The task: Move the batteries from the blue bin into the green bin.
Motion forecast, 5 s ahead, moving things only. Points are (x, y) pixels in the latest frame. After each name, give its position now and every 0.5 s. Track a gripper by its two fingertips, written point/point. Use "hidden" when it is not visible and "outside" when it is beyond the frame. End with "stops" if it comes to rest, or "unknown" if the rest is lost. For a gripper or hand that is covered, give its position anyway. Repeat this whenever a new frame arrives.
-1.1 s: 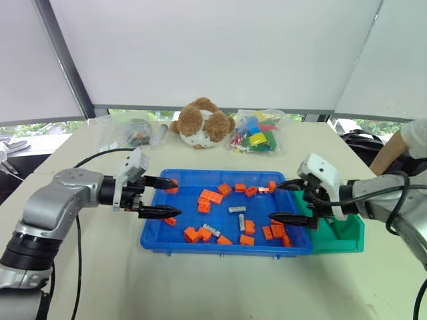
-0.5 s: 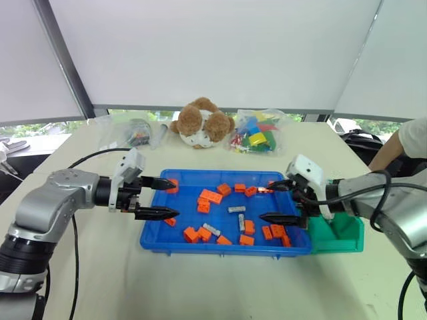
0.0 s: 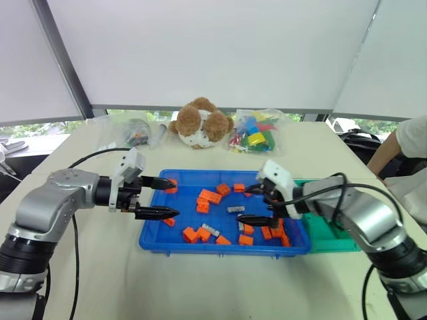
silver battery: (211, 229) (211, 229) (211, 227) (225, 208) (267, 195) (320, 229) hidden hidden hidden hidden (322, 228)
silver battery: (237, 209) hidden hidden hidden (238, 209) (237, 209) (237, 209) (236, 209) (262, 192) (307, 192) (316, 222)
orange sloped brick: (223, 241) (230, 242) (236, 243) stops
left gripper: (176, 185)/(180, 213) (176, 185)/(181, 213) (177, 185)/(182, 213) (179, 184)/(185, 211) (181, 184)/(187, 211) (182, 184)/(187, 211) (184, 179)/(189, 207) (183, 180)/(189, 207) (184, 180)/(190, 207) (187, 181)/(193, 208) (190, 182)/(195, 210)
right gripper: (244, 191)/(236, 218) (222, 204)/(216, 229) (215, 215)/(212, 232) (228, 204)/(225, 211) (272, 183)/(267, 193) (332, 190)/(317, 211) (247, 191)/(237, 213) (237, 195)/(227, 215) (258, 189)/(256, 194) (308, 177)/(299, 189) (314, 192)/(296, 212)

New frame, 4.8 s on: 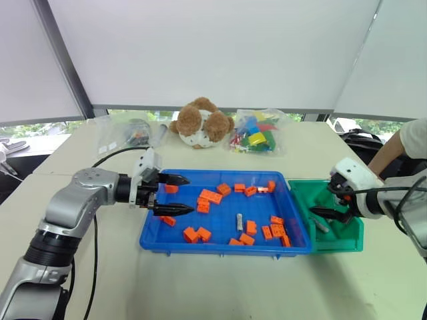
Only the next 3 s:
silver battery: (316, 222) hidden hidden hidden hidden hidden (317, 234)
silver battery: (240, 222) (240, 222) (239, 222) (240, 217) (245, 191) (292, 182) (315, 209)
orange brick: (252, 227) (251, 227) (250, 227) (253, 225) (263, 219) stops
right gripper: (327, 188)/(309, 209) (295, 198)/(277, 217) (264, 207)/(245, 224) (243, 210)/(228, 222) (242, 188)/(241, 195) (290, 169)/(285, 180) (318, 176)/(302, 196)

